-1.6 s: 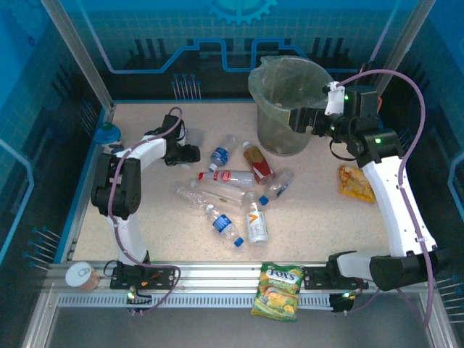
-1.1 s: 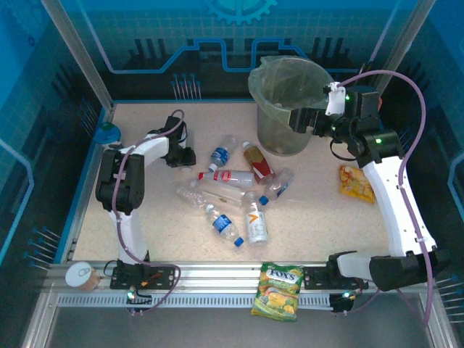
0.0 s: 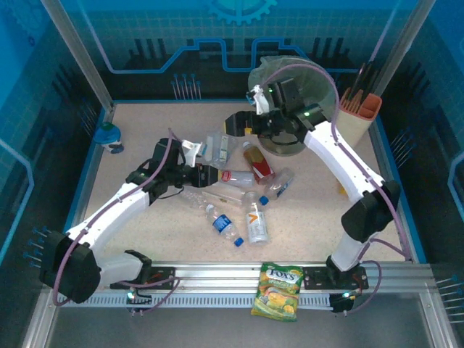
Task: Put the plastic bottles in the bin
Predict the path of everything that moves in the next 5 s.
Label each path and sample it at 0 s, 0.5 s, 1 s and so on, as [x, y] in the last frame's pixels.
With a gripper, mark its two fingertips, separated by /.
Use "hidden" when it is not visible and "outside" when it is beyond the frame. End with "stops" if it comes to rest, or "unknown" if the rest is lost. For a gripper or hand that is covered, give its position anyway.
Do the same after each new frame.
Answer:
clear bottle with pale green label: [217, 151] [220, 151] [224, 150] [239, 126] [279, 74] [296, 78] [286, 93] [280, 103] [280, 104] [280, 104] hidden
small clear unlabelled bottle: [193, 197] [193, 197] [193, 197] [193, 197] [193, 197] [193, 197] [193, 197] [193, 197] [193, 197] [197, 192] [208, 179]
blue-label bottle with white cap: [223, 152] [223, 152] [223, 152] [223, 152] [223, 152] [223, 152] [223, 152] [223, 152] [223, 149] [222, 142] [220, 137]
robot's left gripper: [214, 174]/[220, 175] [220, 174]/[225, 175] [220, 174]/[226, 175] [209, 170]/[226, 171] [185, 198]/[204, 188] [181, 214]/[198, 200] [186, 213]/[201, 199] [188, 212]/[203, 197] [192, 210]/[202, 198] [191, 206]/[196, 199] [187, 193]/[192, 189]
robot's right gripper: [226, 130]/[245, 132] [219, 135]/[234, 137] [221, 137]/[231, 139] [237, 111]/[247, 115] [293, 46]/[305, 49] [299, 63]/[311, 67] [285, 83]/[305, 88] [290, 79]/[313, 85] [300, 78]/[325, 83] [301, 96]/[324, 101] [266, 115]/[287, 114]

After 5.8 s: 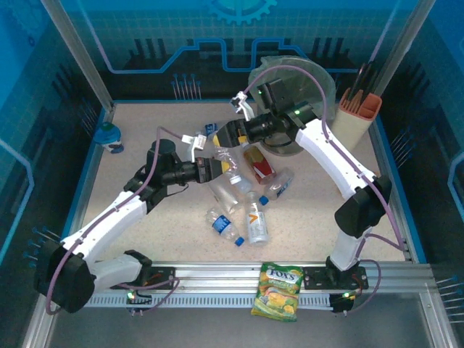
small clear unlabelled bottle: [227, 159] [229, 159] [243, 142] [265, 118] [288, 94] [294, 88] [289, 93] [284, 99] stops
robot's left gripper: [225, 166]/[228, 166] [228, 165]/[230, 165] [223, 164]/[231, 166] [212, 175]/[224, 173] [209, 176]/[222, 174] [209, 178]/[222, 176] [207, 181]/[221, 178] [204, 184]/[219, 182] [197, 156]/[218, 157] [193, 127]/[215, 130] [202, 117]/[221, 122]
robot's right gripper: [215, 143]/[229, 141] [216, 143]/[224, 143] [230, 124]/[238, 125] [285, 70]/[294, 71] [299, 57]/[307, 60] [287, 78]/[296, 80] [275, 87]/[293, 90] [279, 74]/[304, 76] [288, 81]/[315, 82] [293, 121]/[319, 121] [295, 156]/[320, 157]

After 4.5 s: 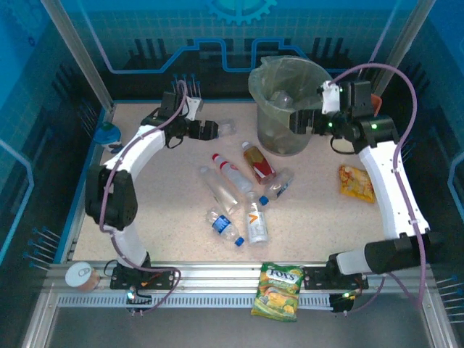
blue-label bottle with white cap: [217, 130] [217, 131] [218, 131] [219, 131] [218, 132] [214, 128] [219, 131] [225, 135] [234, 133] [259, 113] [284, 93]
robot's left gripper: [193, 127]/[215, 130] [202, 117]/[221, 122] [203, 126]/[221, 131] [208, 130]/[220, 134] [206, 135]/[218, 138] [199, 128]/[211, 128] [210, 142]/[219, 141] [214, 143]/[223, 141] [208, 143]/[223, 139] [192, 180]/[213, 175] [196, 211]/[218, 205]
robot's right gripper: [293, 121]/[319, 120] [295, 156]/[319, 157] [300, 159]/[325, 161] [300, 160]/[325, 162] [300, 159]/[324, 162] [267, 140]/[288, 142] [235, 125]/[254, 132] [228, 124]/[240, 129] [238, 110]/[249, 113] [288, 57]/[302, 60] [303, 56]/[318, 59]

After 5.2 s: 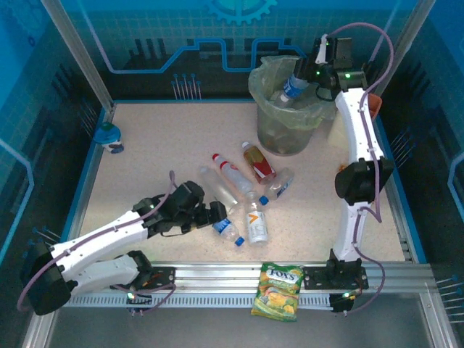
blue-label bottle with white cap: [294, 86] [287, 92] [284, 99] stops
Pepsi bottle with blue cap: [225, 227] [225, 227] [225, 226] [222, 225] [215, 222] [212, 212] [209, 201] [216, 176] [229, 168] [233, 162] [258, 111]
robot's left gripper: [200, 223]/[223, 215] [206, 243]/[228, 231] [216, 243]/[236, 230] [218, 243]/[235, 231] [214, 234]/[226, 226] [203, 221]/[212, 214] [201, 218]/[209, 212] [212, 180]/[220, 180] [224, 176]/[231, 177] [225, 173]/[233, 175] [211, 178]/[231, 177]
robot's right gripper: [298, 68]/[312, 72] [290, 76]/[307, 80] [299, 71]/[323, 78] [306, 75]/[331, 80] [287, 101]/[309, 103] [285, 121]/[305, 120] [256, 144]/[275, 142] [235, 152]/[254, 156] [225, 151]/[242, 158] [228, 149]/[240, 154] [252, 92]/[265, 94]

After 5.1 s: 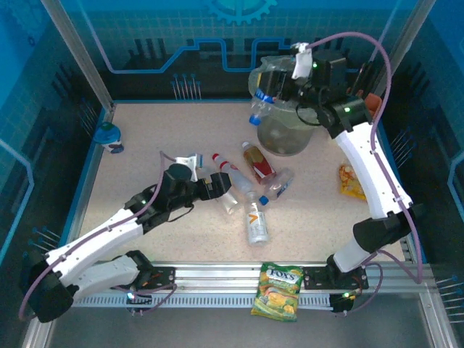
Pepsi bottle with blue cap: [265, 98] [290, 72] [285, 85] [283, 86] [283, 90] stops
tall clear bottle with white cap: [220, 189] [220, 189] [220, 189] [220, 189] [220, 189] [219, 189] [217, 181] [217, 173] [223, 170] [229, 167] [233, 149]
robot's left gripper: [208, 183]/[229, 179] [206, 202]/[226, 189] [211, 212]/[232, 200] [216, 205]/[237, 193] [216, 209]/[238, 197] [221, 208]/[238, 198] [221, 203]/[234, 196] [217, 196]/[229, 193] [223, 192]/[233, 193] [225, 192]/[235, 194] [216, 188]/[235, 190]
robot's right gripper: [260, 79]/[275, 80] [288, 54]/[304, 55] [280, 70]/[295, 72] [280, 76]/[304, 79] [296, 64]/[323, 66] [283, 108]/[310, 104] [276, 140]/[301, 138] [248, 150]/[268, 150] [225, 156]/[242, 157] [227, 153]/[237, 153] [228, 140]/[238, 139]

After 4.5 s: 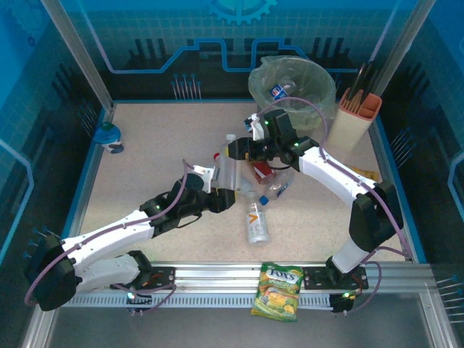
tall clear bottle with white cap: [229, 167] [233, 149] [251, 122] [273, 93] [289, 71] [284, 78] [278, 85] [278, 85] [279, 85] [281, 83] [295, 81]
robot's left gripper: [225, 192]/[235, 194] [216, 188]/[235, 190] [217, 200]/[238, 199] [223, 204]/[245, 205] [217, 204]/[239, 204] [214, 206]/[237, 205] stops
robot's right gripper: [227, 153]/[237, 153] [229, 139]/[238, 138] [274, 78]/[286, 77] [304, 45]/[317, 46] [282, 60]/[295, 58] [273, 76]/[285, 72] [269, 79]/[285, 76] [273, 81]/[297, 80] [270, 86]/[291, 85] [275, 88]/[287, 88] [293, 80]/[306, 79]

